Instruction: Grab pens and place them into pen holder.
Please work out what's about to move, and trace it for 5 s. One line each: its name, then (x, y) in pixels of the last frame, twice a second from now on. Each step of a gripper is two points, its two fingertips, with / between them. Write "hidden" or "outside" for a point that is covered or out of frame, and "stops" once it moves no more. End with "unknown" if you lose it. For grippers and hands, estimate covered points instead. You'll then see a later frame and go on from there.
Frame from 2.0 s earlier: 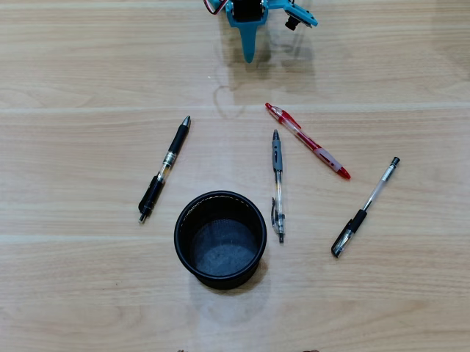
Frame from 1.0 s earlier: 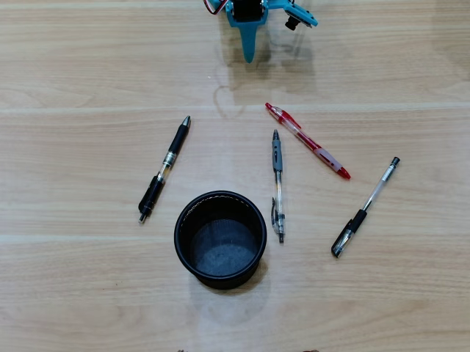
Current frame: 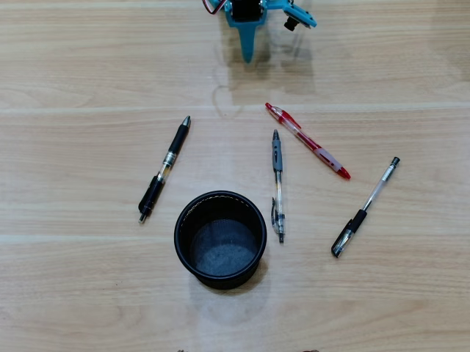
black retractable pen: (164, 169) (164, 169) (164, 169) (164, 169) (164, 169) (164, 169) (164, 170) (145, 161) (94, 133) (181, 155) (171, 206)
gripper: (248, 61)/(248, 61) (228, 61)/(228, 61) (220, 60)/(220, 60) (221, 100)/(217, 107) (205, 121)/(185, 126) (191, 159)/(171, 162) (178, 159)/(159, 161) (148, 150)/(143, 150) (93, 131)/(86, 132) (166, 160)/(167, 163) (163, 220)/(165, 222)

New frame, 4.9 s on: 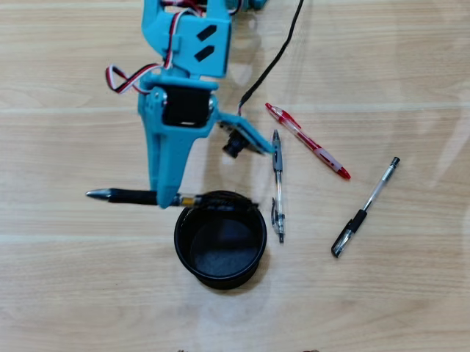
black retractable pen: (173, 199) (164, 232) (147, 230) (201, 252) (206, 232) (210, 247) (210, 250) (209, 248) stops
clear pen with grey grip: (278, 186) (278, 186) (278, 186) (278, 186) (278, 186) (278, 186) (278, 186) (278, 186) (278, 186) (299, 183) (324, 182)
gripper: (159, 208)/(161, 210) (150, 241)/(152, 243) (134, 238)/(137, 241) (134, 239)/(140, 244) (109, 116)/(109, 118) (251, 71)/(241, 76) (306, 146)/(298, 152) (295, 155)/(278, 162) (286, 157)/(270, 163) (286, 159)/(282, 161) (295, 162)/(291, 164)

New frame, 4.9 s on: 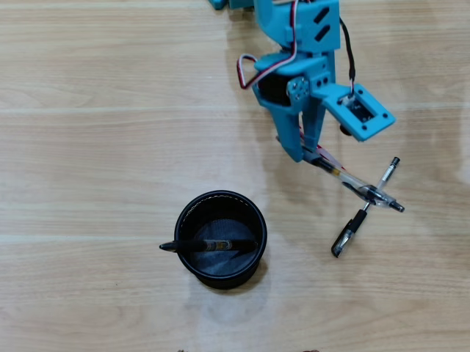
clear pen with grey grip: (340, 174) (259, 213) (223, 247) (219, 260) (212, 272) (220, 269) (227, 262) stops
gripper: (307, 160)/(303, 163) (248, 202)/(241, 202) (234, 242)/(228, 242) (227, 254)/(220, 254) (227, 253)/(218, 253) (226, 257)/(215, 257) (257, 193)/(249, 194) (307, 111)/(295, 123) (312, 109)/(302, 123) (326, 125)/(317, 139) (318, 123)/(309, 136)

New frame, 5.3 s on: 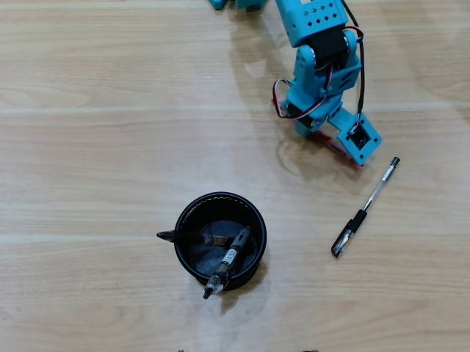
red pen: (316, 135) (333, 153) (259, 200) (229, 222) (236, 237) (239, 246) stops
gripper: (312, 125)/(309, 129) (326, 150)/(323, 152) (235, 216)/(229, 216) (233, 228)/(227, 228) (228, 229)/(220, 229) (355, 196)/(354, 197) (399, 140)/(399, 141) (379, 107)/(378, 108) (397, 140)/(396, 141) (428, 187)/(409, 199) (409, 199)/(414, 214)

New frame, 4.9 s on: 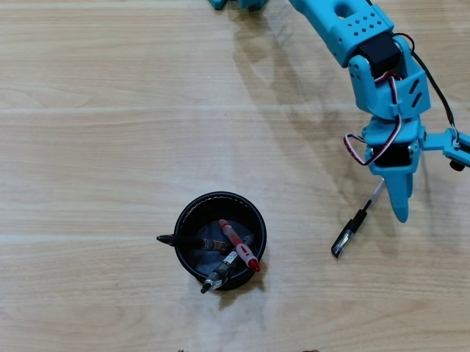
clear pen with black cap: (366, 208) (366, 208) (367, 208) (368, 208) (368, 208) (368, 208) (365, 206) (362, 203) (362, 202) (365, 202) (321, 200)
gripper: (416, 204)/(414, 219) (383, 173)/(395, 184) (366, 176)/(379, 186) (390, 176)/(406, 184) (389, 181)/(404, 189) (373, 184)/(387, 192) (371, 181)/(382, 187) (369, 171)/(373, 174) (369, 171)/(372, 173) (394, 164)/(398, 166) (345, 173)/(346, 175)

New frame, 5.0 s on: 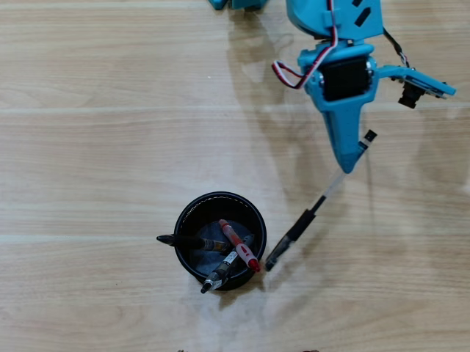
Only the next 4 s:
black retractable pen: (203, 244) (203, 244) (203, 243) (206, 239) (209, 236) stops
clear pen with grey grip: (227, 264) (227, 264) (227, 264) (250, 251) stops
red pen: (239, 246) (239, 248) (239, 248) (251, 230) (250, 236) stops
clear pen with black cap: (321, 200) (235, 202) (237, 201) (243, 214) (239, 224) stops
gripper: (345, 173)/(346, 175) (257, 187)/(254, 188) (257, 187)/(254, 188) (253, 194)/(249, 196) (262, 200)/(250, 210) (301, 125)/(301, 128) (288, 66)/(292, 74) (254, 64)/(255, 73) (244, 63)/(243, 71)

